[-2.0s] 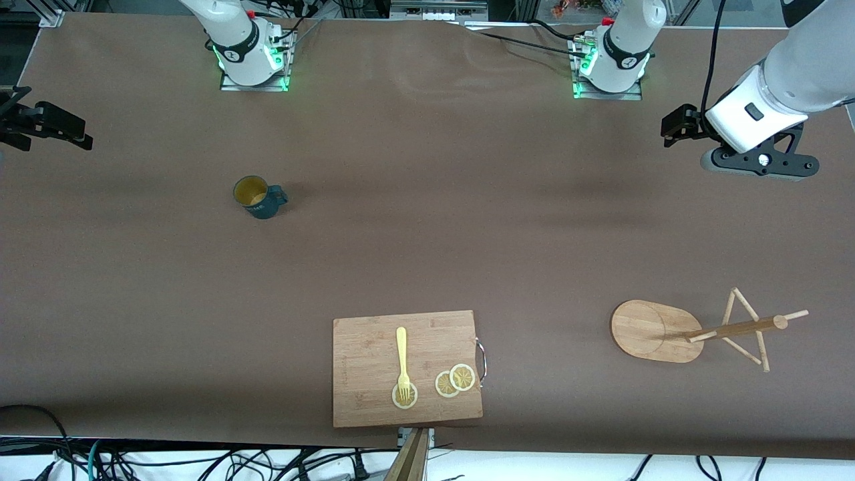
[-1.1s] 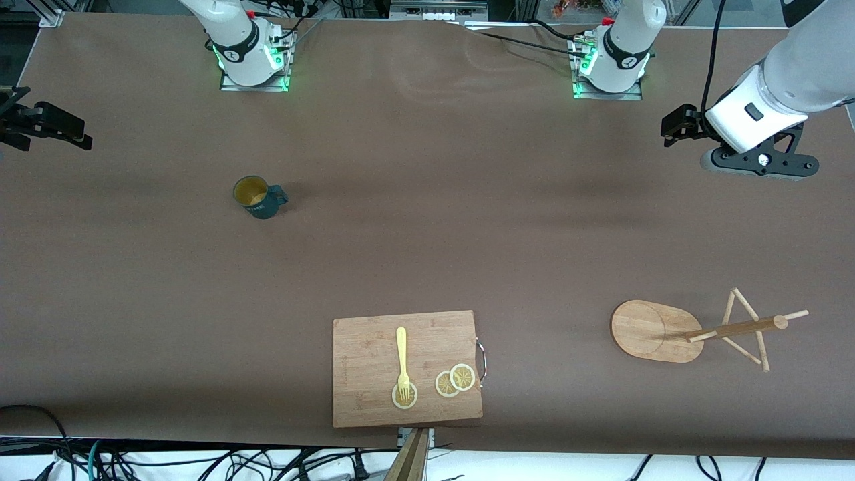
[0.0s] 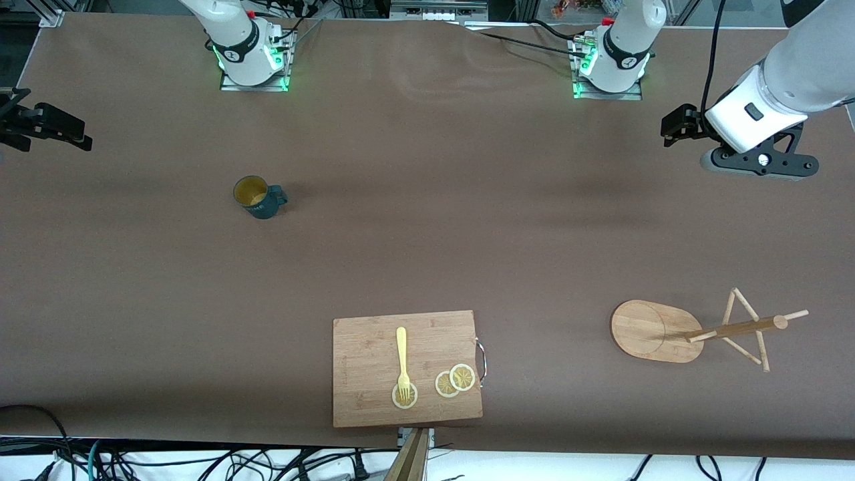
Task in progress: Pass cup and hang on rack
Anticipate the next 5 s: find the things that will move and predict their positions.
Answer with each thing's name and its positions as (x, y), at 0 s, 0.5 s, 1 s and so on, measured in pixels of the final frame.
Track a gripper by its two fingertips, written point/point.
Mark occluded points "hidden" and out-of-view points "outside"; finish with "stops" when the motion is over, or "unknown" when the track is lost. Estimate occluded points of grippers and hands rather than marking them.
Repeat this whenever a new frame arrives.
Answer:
teal mug with yellow interior: (258, 196) (258, 196) (258, 196) (258, 196) (258, 196) (258, 196) (258, 196) (259, 199) (262, 204) (287, 211) (369, 225)
robot's right gripper: (30, 146)/(87, 145) (54, 159)/(106, 159) (85, 166)/(134, 165) (140, 193)/(182, 189) (180, 191)/(219, 189) (197, 192)/(234, 191) (213, 194)/(247, 195) (226, 194)/(253, 195) (240, 195)/(242, 195) (251, 212)/(253, 212) (348, 222)/(349, 222)

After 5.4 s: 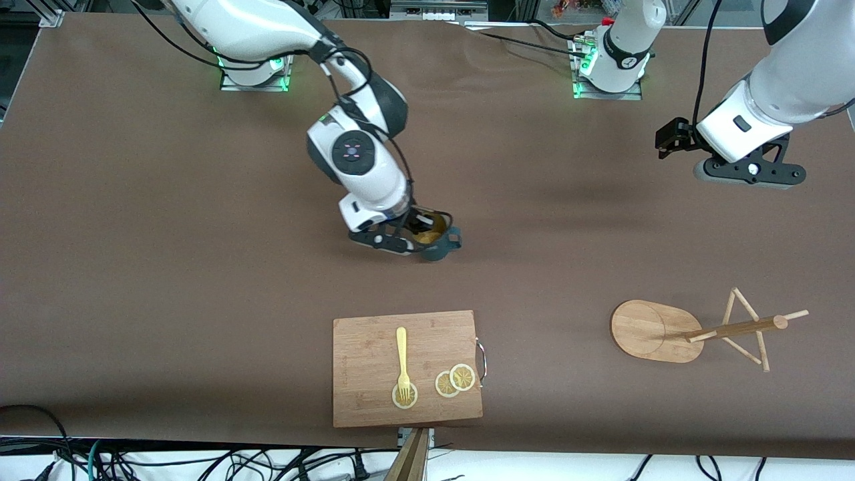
teal mug with yellow interior: (433, 237) (472, 220) (487, 207) stops
robot's left gripper: (662, 153)/(714, 159) (669, 153)/(719, 157) (670, 157)/(719, 160) (677, 168)/(723, 171) (680, 178)/(716, 194) (650, 165)/(669, 196) (600, 172)/(606, 208) (545, 180)/(545, 216) (516, 194)/(512, 228) (504, 195)/(500, 228) (496, 205)/(495, 217)
robot's right gripper: (416, 231)/(417, 232) (454, 214)/(455, 215) (470, 200)/(472, 200) (471, 198)/(474, 199) (454, 194)/(483, 203) (400, 209)/(441, 218) (273, 226)/(322, 226) (117, 220)/(172, 219) (14, 191)/(76, 190) outside/(42, 146) outside/(57, 134)

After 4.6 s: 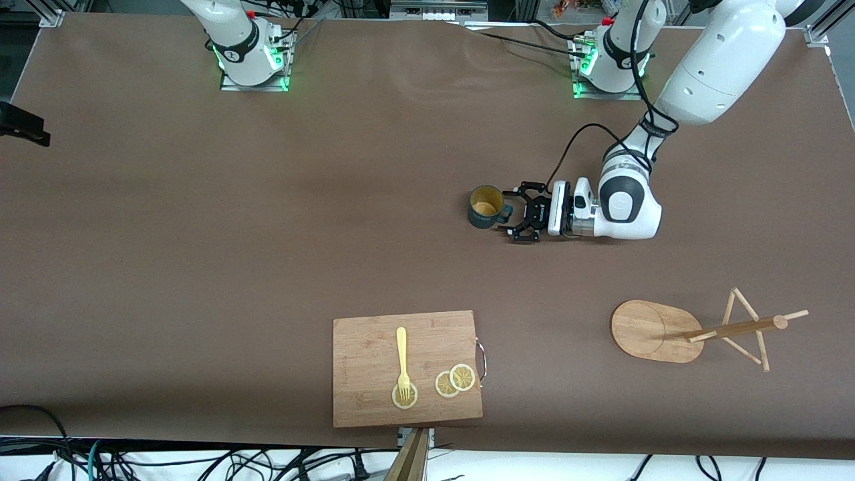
teal mug with yellow interior: (488, 206) (482, 206) (525, 213) (606, 204) (659, 195) (684, 211) (701, 233) (710, 261) (719, 275) (727, 279) (734, 284)
robot's left gripper: (503, 195)/(499, 227) (496, 207)/(495, 215) (528, 217)/(528, 225) (623, 197)/(623, 205) (673, 183)/(672, 190) (700, 196)/(697, 199) (725, 215)/(722, 214) (735, 250)/(730, 248) (738, 262)/(733, 259) (748, 265)/(742, 261) (754, 270)/(749, 266)
robot's right gripper: outside/(45, 141) outside/(58, 134) (18, 137)/(76, 134) stops

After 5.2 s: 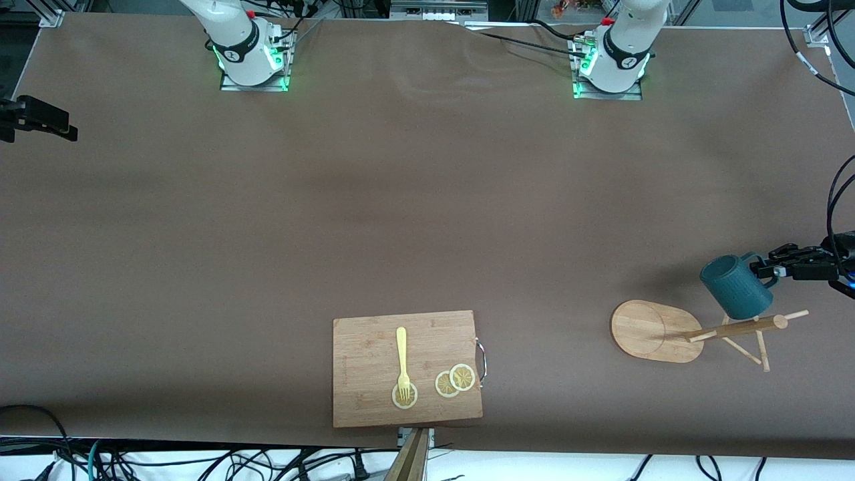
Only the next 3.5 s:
robot's left gripper: (756, 272)/(750, 268) (755, 274)/(749, 271) (772, 276)/(752, 265) (787, 250)/(779, 245) (810, 200)/(832, 205) (763, 164)/(805, 179) (689, 147)/(739, 156) (678, 145)/(729, 150)

